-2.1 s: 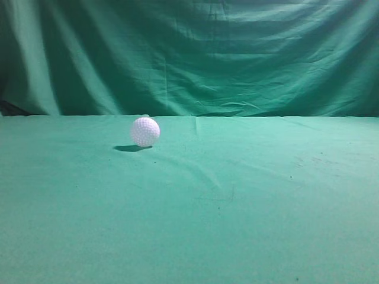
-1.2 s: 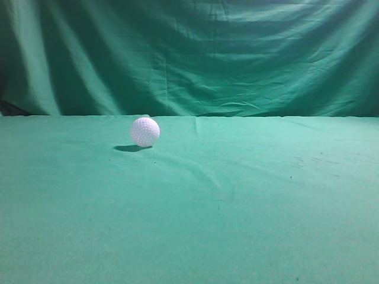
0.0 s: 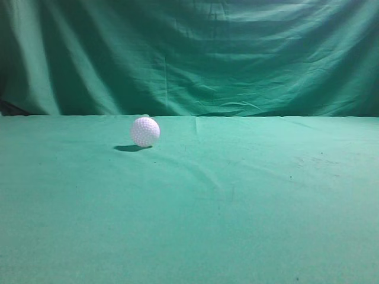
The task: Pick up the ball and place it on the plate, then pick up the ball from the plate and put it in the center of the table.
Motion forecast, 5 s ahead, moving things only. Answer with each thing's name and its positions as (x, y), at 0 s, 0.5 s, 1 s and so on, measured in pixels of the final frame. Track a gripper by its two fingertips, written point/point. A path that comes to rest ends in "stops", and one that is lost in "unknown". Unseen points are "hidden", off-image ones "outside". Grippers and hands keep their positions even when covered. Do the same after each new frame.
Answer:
white dimpled ball: (145, 132) (145, 132) (145, 132) (145, 132) (145, 132) (145, 132) (145, 132) (145, 131) (141, 129) (140, 76) hidden
left gripper: outside outside outside outside outside (125, 99)/(150, 98) (123, 125)/(163, 124) (127, 136)/(161, 140) (131, 136)/(153, 138) (130, 86)/(153, 82) outside

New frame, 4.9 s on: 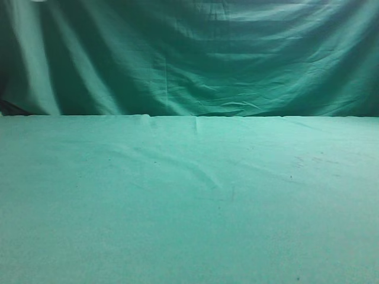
white dimpled ball: hidden hidden hidden hidden hidden hidden hidden hidden (99, 145) (206, 150) (275, 150)

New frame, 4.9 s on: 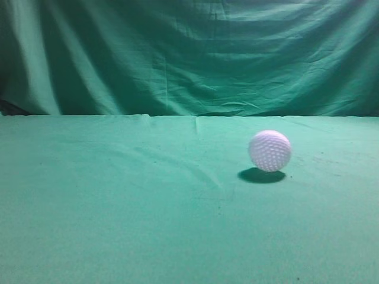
white dimpled ball: (270, 151) (300, 147) (314, 145) (313, 144) (313, 144) (290, 111) (224, 94) (129, 104) (117, 128) (115, 132) (115, 132)
right gripper: outside (367, 76)/(378, 79) (322, 93)/(355, 95) (295, 129)/(351, 127) (286, 158)/(344, 153) (269, 124)/(311, 122) (206, 105)/(241, 105) (112, 116)/(145, 117) (99, 138)/(135, 135) (90, 118)/(145, 116) outside

